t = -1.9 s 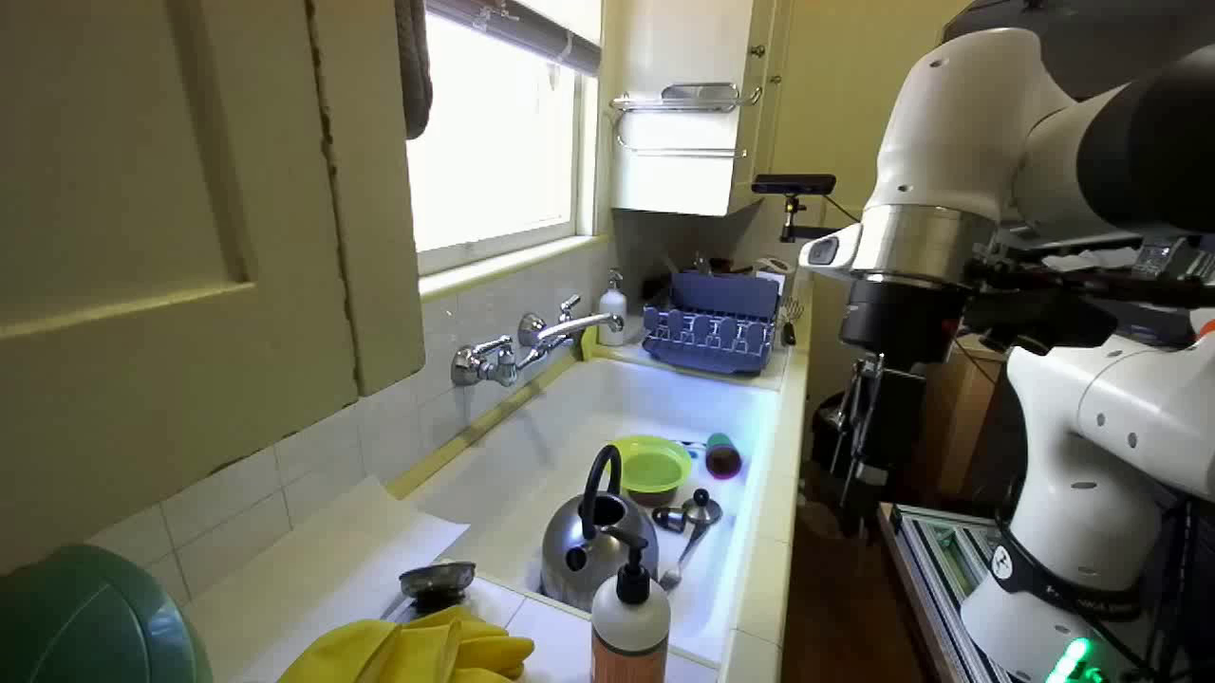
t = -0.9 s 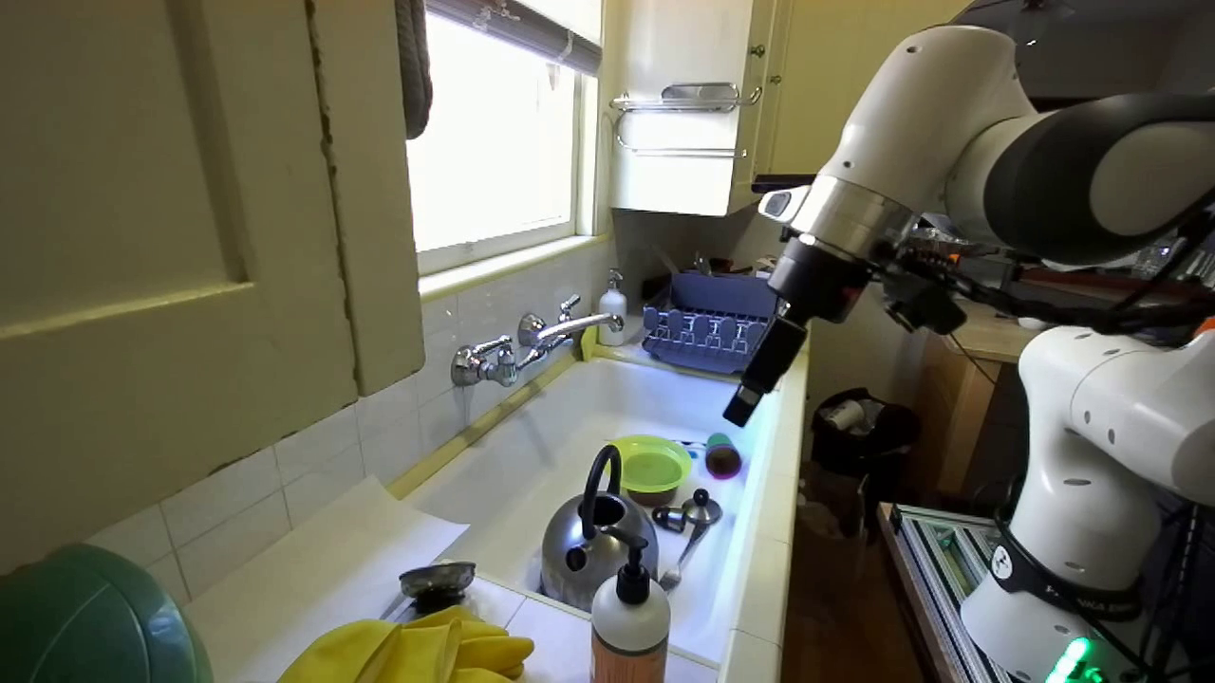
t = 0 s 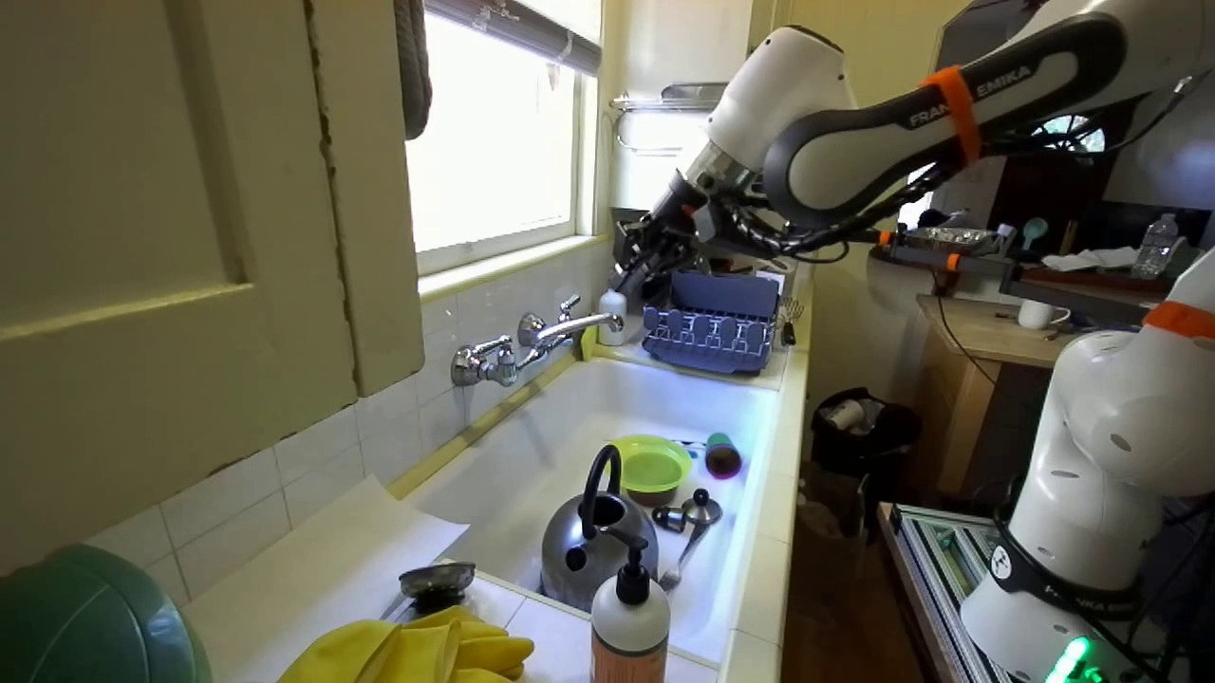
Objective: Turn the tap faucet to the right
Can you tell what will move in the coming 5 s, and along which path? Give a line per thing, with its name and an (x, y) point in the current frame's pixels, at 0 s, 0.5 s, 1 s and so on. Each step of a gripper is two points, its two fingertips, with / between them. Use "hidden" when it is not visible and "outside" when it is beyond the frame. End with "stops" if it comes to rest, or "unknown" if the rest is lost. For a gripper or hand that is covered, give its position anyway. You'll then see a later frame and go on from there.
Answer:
gripper: (628, 290)/(614, 289) (599, 300)/(598, 299) (598, 297)/(597, 297) (607, 309)/(607, 309) (598, 321)/(598, 321) (596, 320)/(596, 319) (595, 318)/(595, 318) (601, 323)/(601, 323) (623, 341)/(623, 341) (616, 341)/(615, 341) (608, 325)/(608, 325)

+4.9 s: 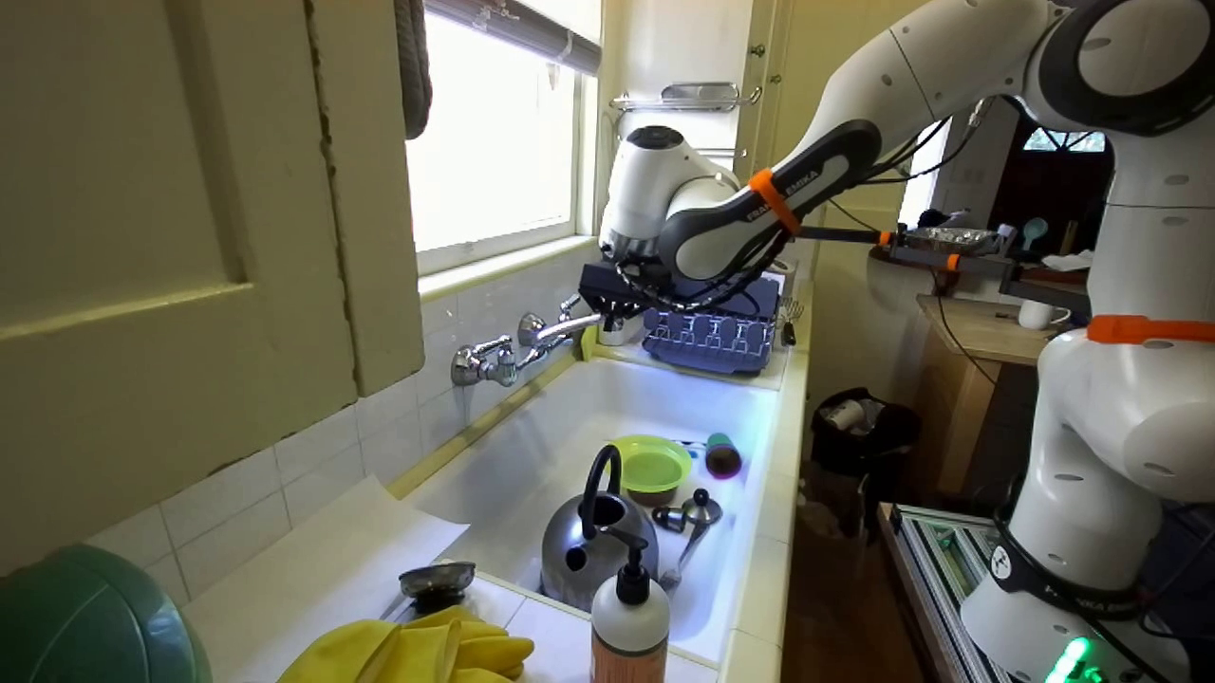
gripper: (608, 328)/(607, 328) (608, 325)/(608, 325) (608, 298)/(608, 298) (606, 294)/(606, 294) (596, 311)/(596, 311) (617, 318)/(616, 318) (615, 320)/(614, 320) (616, 320)/(615, 320) (606, 323)/(606, 323) (598, 329)/(597, 329) (592, 322)/(592, 322)

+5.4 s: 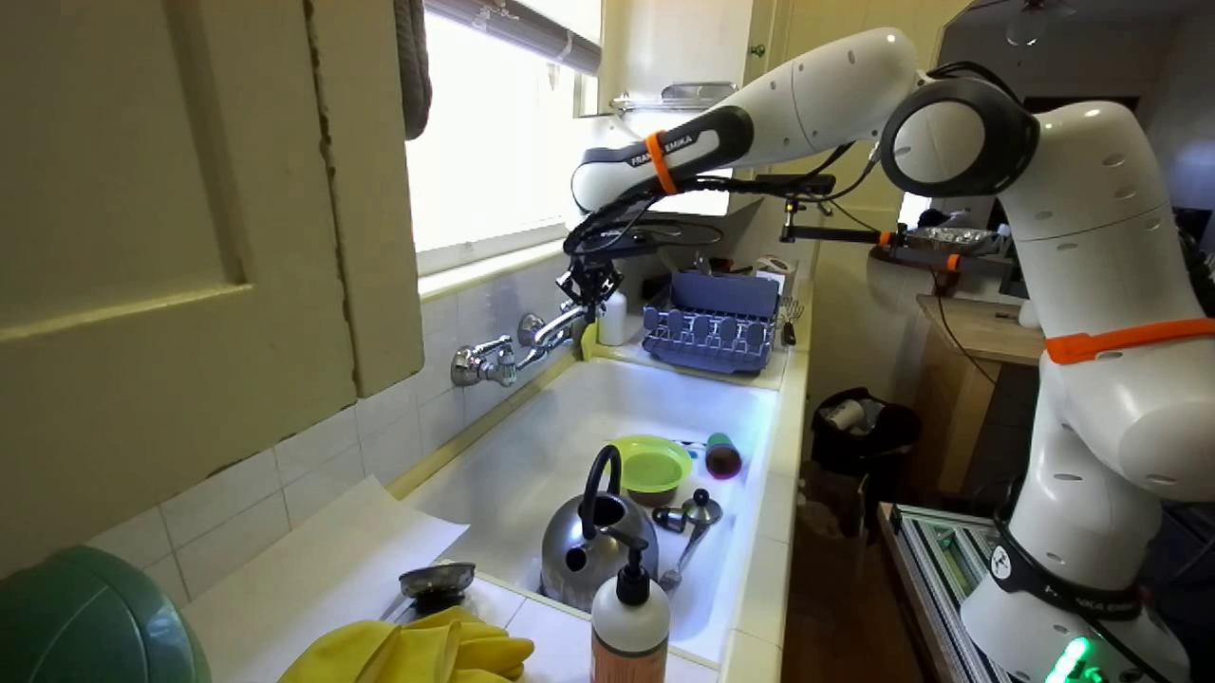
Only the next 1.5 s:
gripper: (591, 321)/(591, 321) (620, 314)/(618, 315) (645, 296)/(623, 307) (663, 285)/(629, 302)

